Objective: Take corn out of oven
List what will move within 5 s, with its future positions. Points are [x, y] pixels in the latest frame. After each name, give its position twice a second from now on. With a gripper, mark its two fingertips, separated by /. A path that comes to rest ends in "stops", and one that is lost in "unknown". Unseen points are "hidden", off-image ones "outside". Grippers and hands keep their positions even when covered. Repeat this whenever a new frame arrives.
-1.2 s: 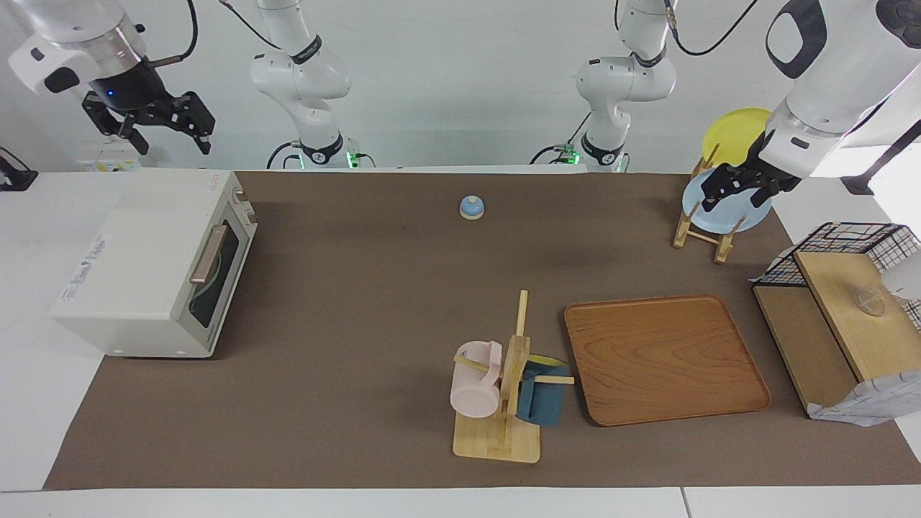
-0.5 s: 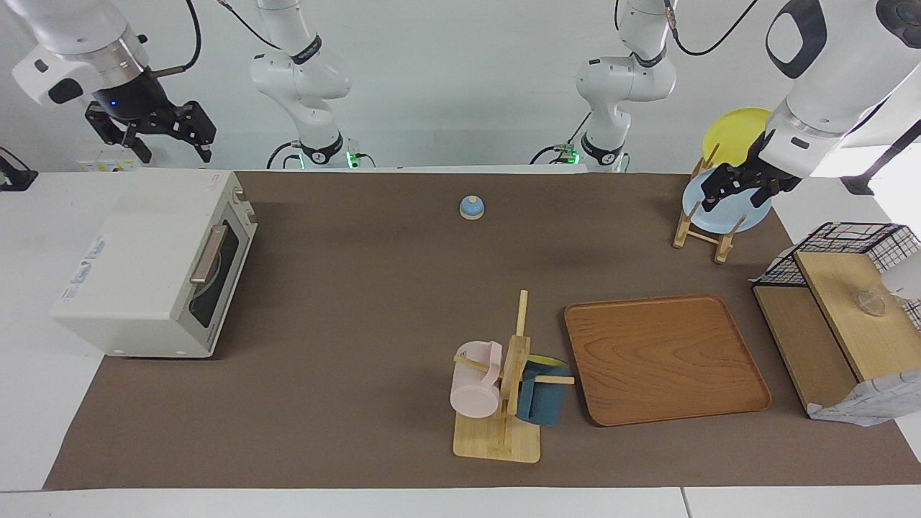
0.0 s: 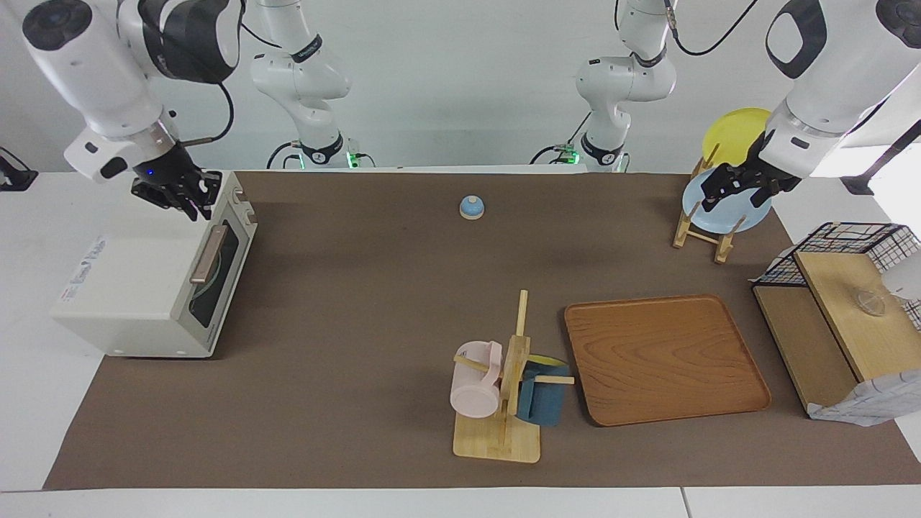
toaster oven door with glass window: [216, 273] [216, 273] [222, 273] [243, 278] [260, 289] stops
pale green plate: hidden hidden hidden [196, 275] [204, 276] [214, 275] [220, 278] [220, 278] [220, 278] [302, 270] [429, 265]
yellow corn cob: hidden hidden hidden hidden [204, 271] [213, 272] [212, 273] [212, 273] [215, 274] [277, 268] [396, 260]
robot's right gripper: [196, 220]/[208, 219] [203, 241]/[203, 241] [210, 252]/[210, 252] [267, 279]/[267, 279] [302, 316]/[303, 316] [320, 316]/[326, 316] [257, 272]/[286, 273] [238, 273]/[266, 276] [254, 277]/[260, 277] [319, 264]/[320, 264] [479, 265]/[480, 265]

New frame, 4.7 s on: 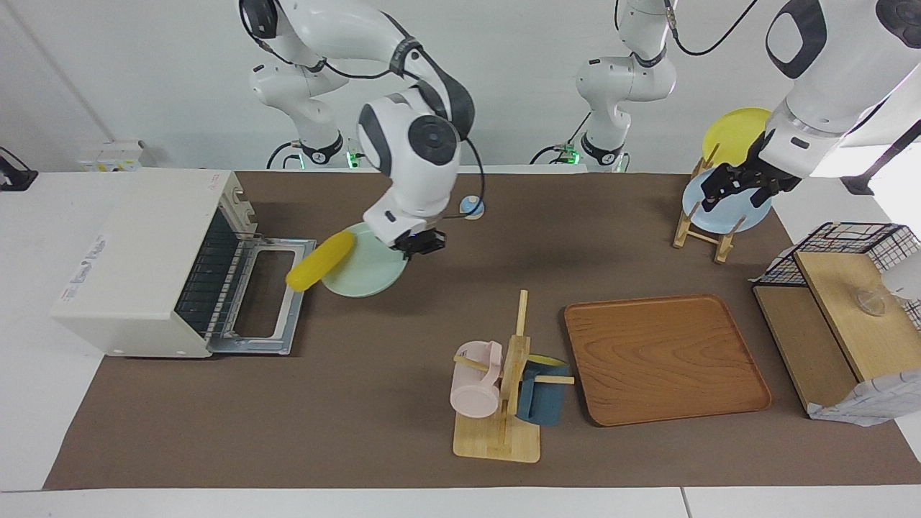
toaster oven door with glass window: [263, 295] [263, 295] [263, 295] [263, 295] [263, 295] [263, 293] [239, 283] [216, 273] stops
pale green plate: [361, 262] [481, 268] [492, 276] stops
yellow corn cob: [321, 260] [452, 260] [473, 266] [472, 266] [472, 266] [470, 269] [475, 276] [507, 282] [583, 288] [669, 336] [669, 356]
robot's left gripper: [710, 207]/[756, 201] [710, 205]/[756, 199] [716, 205]/[762, 199] [637, 220]/[680, 217] [490, 242]/[528, 241] [452, 261]/[489, 263] [453, 277]/[488, 277] [484, 289]/[506, 285] [597, 299]/[617, 288] [678, 343]/[701, 336] [653, 359]/[687, 351]
robot's right gripper: [400, 258]/[401, 258] [515, 270]/[516, 270] [520, 276]/[547, 283] [375, 284]/[408, 288] [317, 287]/[318, 287] [307, 290]/[307, 290] [267, 264]/[267, 264] [211, 245]/[219, 244] [151, 180]/[205, 178] [144, 160]/[204, 159] [159, 154]/[219, 153]

